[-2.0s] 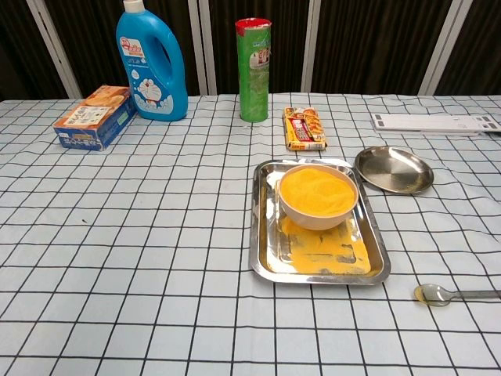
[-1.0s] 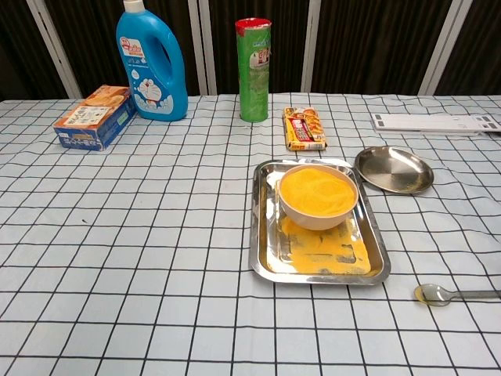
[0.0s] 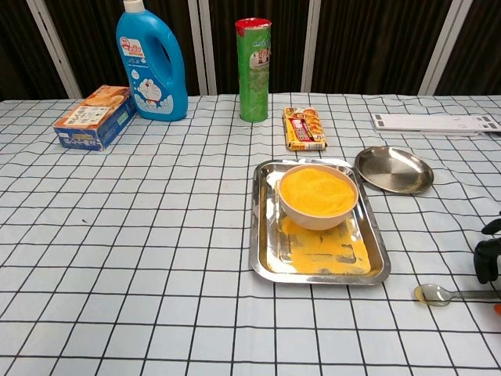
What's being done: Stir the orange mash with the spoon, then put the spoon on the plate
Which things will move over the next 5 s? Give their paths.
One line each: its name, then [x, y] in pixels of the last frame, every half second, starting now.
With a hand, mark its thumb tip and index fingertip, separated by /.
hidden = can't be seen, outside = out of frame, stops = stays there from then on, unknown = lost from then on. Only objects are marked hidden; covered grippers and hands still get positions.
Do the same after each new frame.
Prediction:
clear plastic spoon: [460, 295] [460, 295] [460, 295] [459, 295] [459, 295] [459, 295] [465, 303] [464, 283] [452, 235] [409, 181] [350, 166]
five-fingered robot hand: [496, 309]/[483, 281] [492, 302]/[483, 280] [491, 302]/[483, 285] [490, 301]/[482, 286] [488, 300]/[481, 285] [489, 301]/[484, 289] [490, 305]/[490, 295] [490, 287]/[490, 277] [477, 240]/[476, 228] [433, 185]/[432, 174] [376, 166]/[373, 155]

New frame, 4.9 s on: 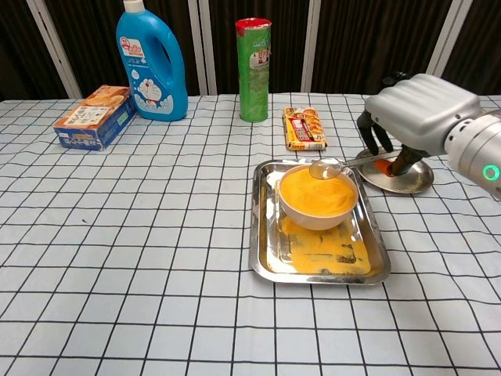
clear plastic spoon: [352, 164] [343, 174] [338, 174] [345, 178] stops
five-fingered robot hand: [377, 164]/[375, 153] [369, 173]/[367, 163] [367, 165]/[363, 162] [379, 163]/[372, 162] [390, 178]/[371, 158] [389, 192]/[365, 160] [379, 187]/[364, 168] [373, 184]/[364, 173] [372, 183]/[366, 175] stops

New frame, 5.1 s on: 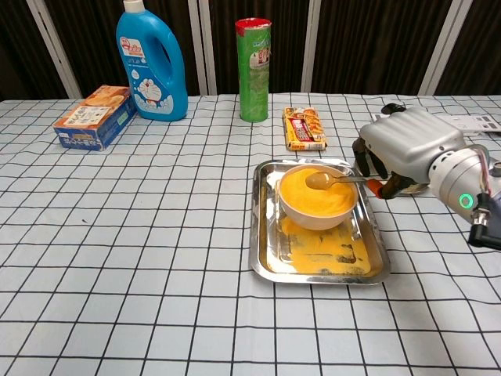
clear plastic spoon: [347, 179] [343, 163] [347, 156] [331, 169] [337, 180] [348, 176] [356, 172] [358, 180] [358, 172] [355, 163] [346, 176]
five-fingered robot hand: [369, 183]/[366, 175] [367, 165]/[363, 157] [375, 151]/[369, 143] [356, 163]/[349, 156] [361, 175]/[353, 167] [370, 170]/[363, 163] [372, 167]/[366, 160] [363, 175]/[357, 166] [363, 165]/[357, 157] [360, 147]/[354, 142] [351, 160]/[347, 155]

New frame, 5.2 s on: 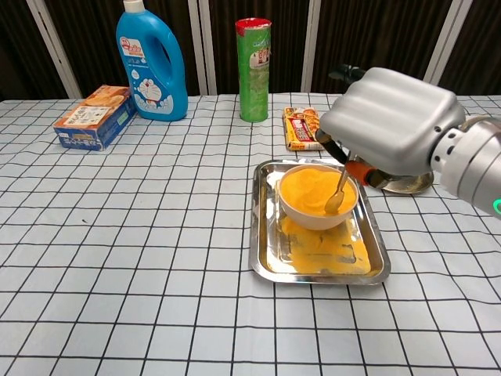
clear plastic spoon: [343, 181] [342, 185] [332, 170] [327, 155] [333, 153] [335, 157] [334, 168] [336, 166] [339, 153] [341, 151] [342, 161]
five-fingered robot hand: [348, 165]/[344, 161] [349, 175]/[345, 170] [337, 157]/[333, 153] [333, 142]/[330, 137] [339, 140]/[336, 136] [341, 147]/[338, 142] [339, 162]/[336, 157] [341, 159]/[339, 154] [345, 144]/[343, 139] [347, 142]/[345, 138] [349, 154]/[347, 149]

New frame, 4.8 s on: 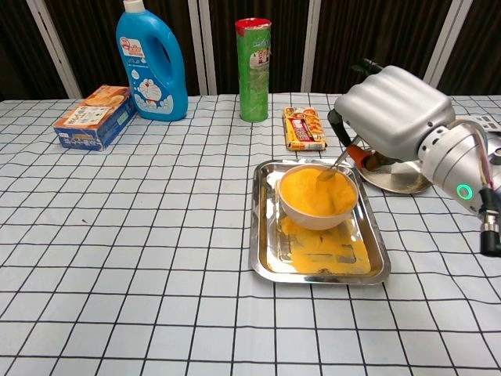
clear plastic spoon: [342, 156] [342, 169] [344, 160] [350, 174] [350, 183] [336, 172] [334, 158] [350, 154] [353, 160] [365, 137] [406, 109]
five-fingered robot hand: [349, 149]/[348, 144] [348, 162]/[346, 157] [351, 149]/[349, 145] [359, 162]/[356, 157] [358, 174]/[355, 168] [342, 161]/[339, 156] [340, 146]/[337, 141] [356, 139]/[354, 134] [359, 146]/[355, 141] [374, 121]/[371, 115] [418, 93]/[416, 86]

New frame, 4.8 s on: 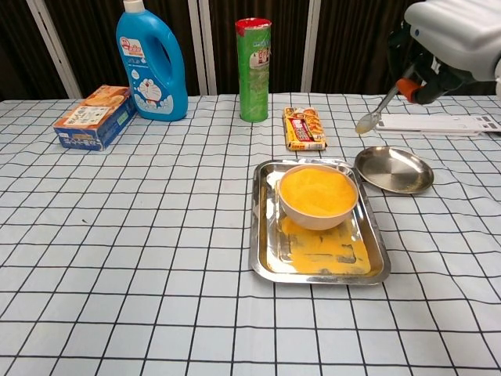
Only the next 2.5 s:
clear plastic spoon: [386, 101] [435, 120] [423, 146] [399, 148] [384, 162] [381, 167]
five-fingered robot hand: [398, 84]/[395, 77] [448, 106]/[446, 100] [434, 137]/[434, 131] [433, 134]/[422, 131] [447, 136]/[427, 116] [475, 131]/[463, 98]

